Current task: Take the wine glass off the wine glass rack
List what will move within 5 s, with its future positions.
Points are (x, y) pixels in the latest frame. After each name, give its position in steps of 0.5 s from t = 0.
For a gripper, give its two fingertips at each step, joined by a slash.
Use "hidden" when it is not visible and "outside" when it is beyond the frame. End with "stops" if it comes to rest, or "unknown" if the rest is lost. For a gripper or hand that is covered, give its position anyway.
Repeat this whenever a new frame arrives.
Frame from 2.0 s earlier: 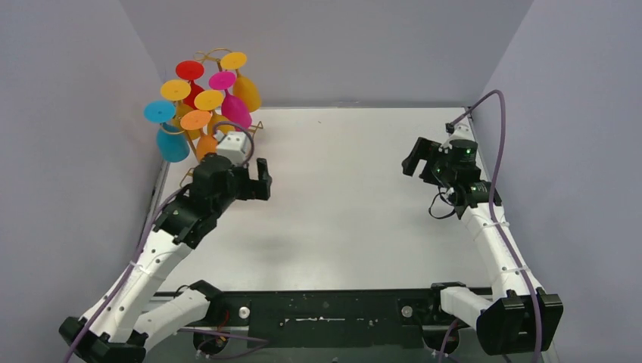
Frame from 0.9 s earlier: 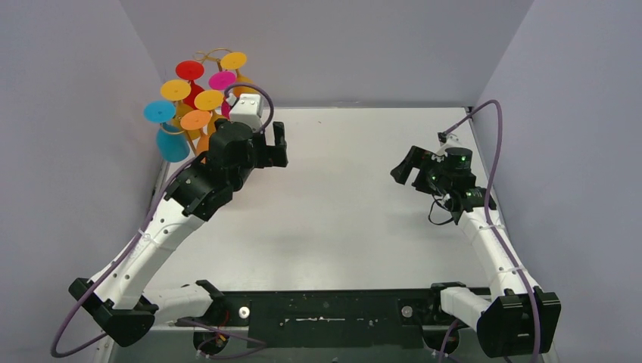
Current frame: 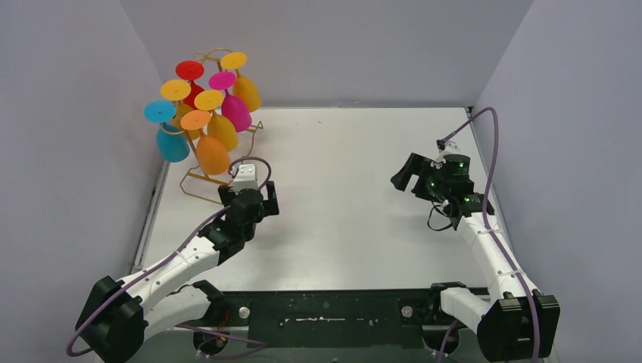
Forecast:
orange wine glass: (208, 144) (208, 144) (208, 144) (208, 144) (208, 144) (208, 144) (208, 144) (208, 144) (220, 141) (217, 143) (211, 142)
robot's left gripper: (240, 197)/(271, 195) (253, 178)/(283, 175) (219, 142)/(249, 136) (187, 126)/(216, 115) (166, 134)/(185, 121) (177, 127)/(192, 118) (180, 124)/(191, 117) stops
robot's right gripper: (393, 179)/(419, 187) (392, 179)/(418, 187) (384, 177)/(408, 185) (384, 178)/(408, 186) (384, 181)/(408, 190) (383, 183)/(407, 193) (383, 183)/(408, 192) (384, 184)/(408, 193) (385, 182)/(409, 192) (382, 181)/(406, 191) (380, 180)/(403, 189)

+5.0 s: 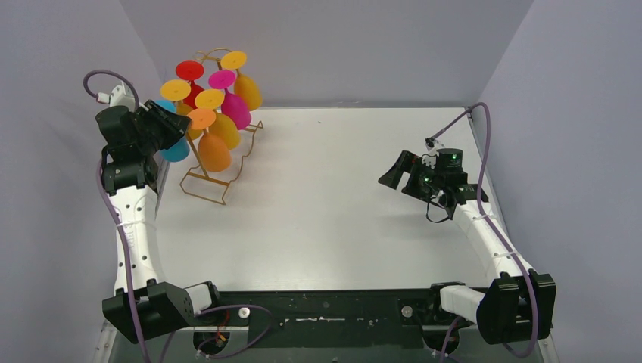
robot's left gripper: (183, 122)/(188, 118) (179, 124)/(188, 116) (173, 126)/(194, 109) (208, 135)/(216, 121) (211, 139)/(214, 127) (210, 137)/(212, 124) (200, 135)/(200, 127) (204, 136)/(203, 130) (207, 139)/(204, 127) (212, 130)/(208, 119) (207, 124)/(206, 120)
robot's right gripper: (380, 180)/(403, 189) (380, 180)/(403, 189) (384, 176)/(407, 187) (389, 171)/(412, 184) (392, 170)/(415, 184) (394, 170)/(416, 184) (394, 171)/(418, 186) (395, 172)/(418, 186) (395, 173)/(418, 187) stops

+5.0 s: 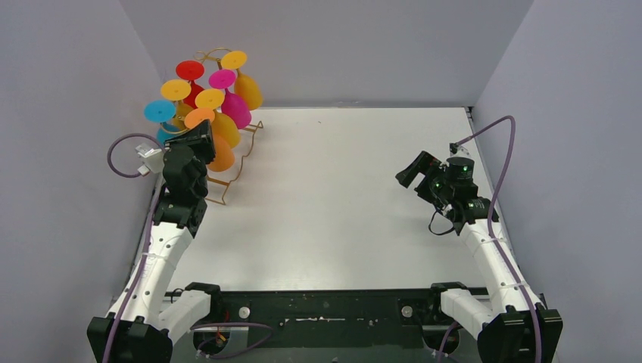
orange wine glass: (213, 142) (208, 138) (209, 138) (212, 138) (220, 141) (224, 144) (236, 147) (272, 155) (291, 165) (311, 175) (321, 181)
robot's left gripper: (207, 124)/(206, 120) (205, 123)/(205, 122) (205, 124)/(205, 122) (207, 125)/(207, 124) (218, 130)/(217, 129) (223, 134)/(222, 133) (239, 141)/(240, 140) (284, 167)/(285, 166) (318, 187)/(319, 187) (321, 191)/(321, 191) (325, 195)/(327, 196)
robot's right gripper: (398, 175)/(422, 190) (399, 175)/(423, 189) (399, 174)/(423, 189) (399, 174)/(423, 189) (398, 175)/(422, 189) (396, 175)/(420, 189) (390, 173)/(412, 186) (365, 168)/(378, 173) (335, 184)/(340, 184) (333, 187)/(334, 187) (331, 192)/(332, 192)

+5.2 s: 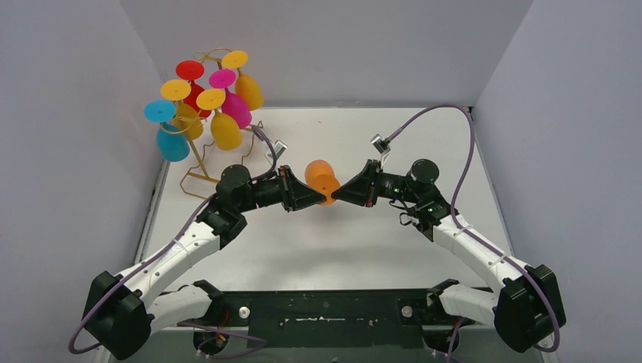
orange wine glass: (321, 181) (323, 188) (314, 191) (319, 196) (321, 203) (323, 210) (323, 215) (321, 216) (319, 217) (318, 216) (323, 210)
robot's left gripper: (326, 196)/(326, 197) (332, 217)/(333, 218) (320, 229)/(321, 230) (318, 235)/(319, 237) (314, 244)/(314, 245) (312, 250)/(312, 252) (310, 254)/(310, 255) (306, 253)/(306, 255) (304, 252)/(304, 254) (303, 253)/(303, 255) (303, 247)/(301, 260)
robot's right gripper: (331, 194)/(332, 193) (334, 199)/(337, 190) (349, 180)/(360, 176) (347, 176)/(358, 168) (337, 183)/(344, 167) (329, 188)/(333, 179) (315, 199)/(318, 193) (313, 201)/(315, 198) (312, 202)/(313, 201) stops

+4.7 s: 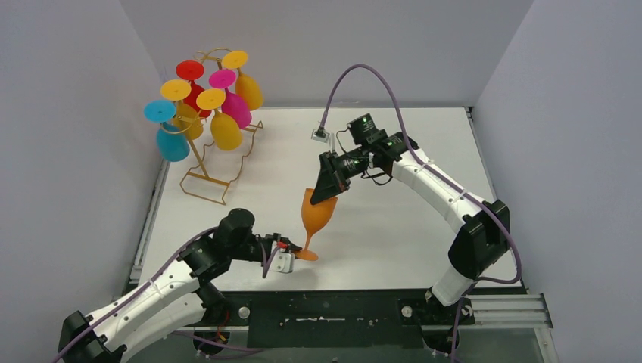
orange wine glass: (317, 215) (326, 208) (349, 189) (355, 175) (352, 168) stops
robot's left gripper: (302, 249)/(301, 256) (302, 244)/(301, 259) (293, 210)/(304, 242) (253, 196)/(283, 205) (234, 193)/(266, 197) (230, 194)/(263, 197) (230, 196)/(262, 198) (236, 195)/(267, 199) (246, 173)/(274, 167) (229, 127)/(252, 115) (197, 103)/(219, 93)
robot's right gripper: (310, 203)/(311, 202) (316, 200)/(317, 199) (342, 176)/(344, 175) (346, 161)/(348, 161) (338, 156)/(340, 156) (335, 157)/(343, 155) (328, 154)/(339, 151) (327, 168)/(337, 166) (339, 189)/(348, 186) stops

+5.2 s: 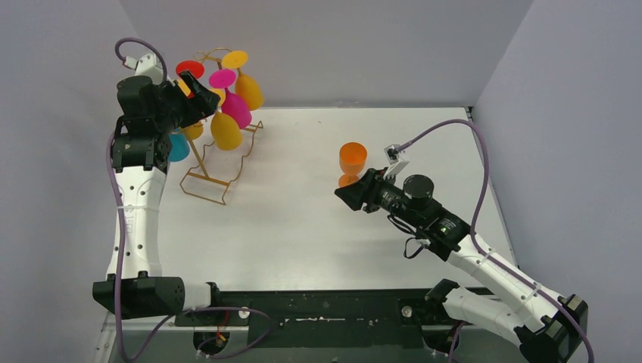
robot's left gripper: (194, 106)/(217, 96) (189, 107)/(211, 99) (189, 108)/(209, 101) (194, 106)/(210, 100) (196, 105)/(208, 100) (199, 104)/(206, 101) (199, 104)/(202, 102) (195, 102)/(196, 101) (192, 103)/(195, 98) (187, 103)/(194, 97) (194, 101)/(204, 95)

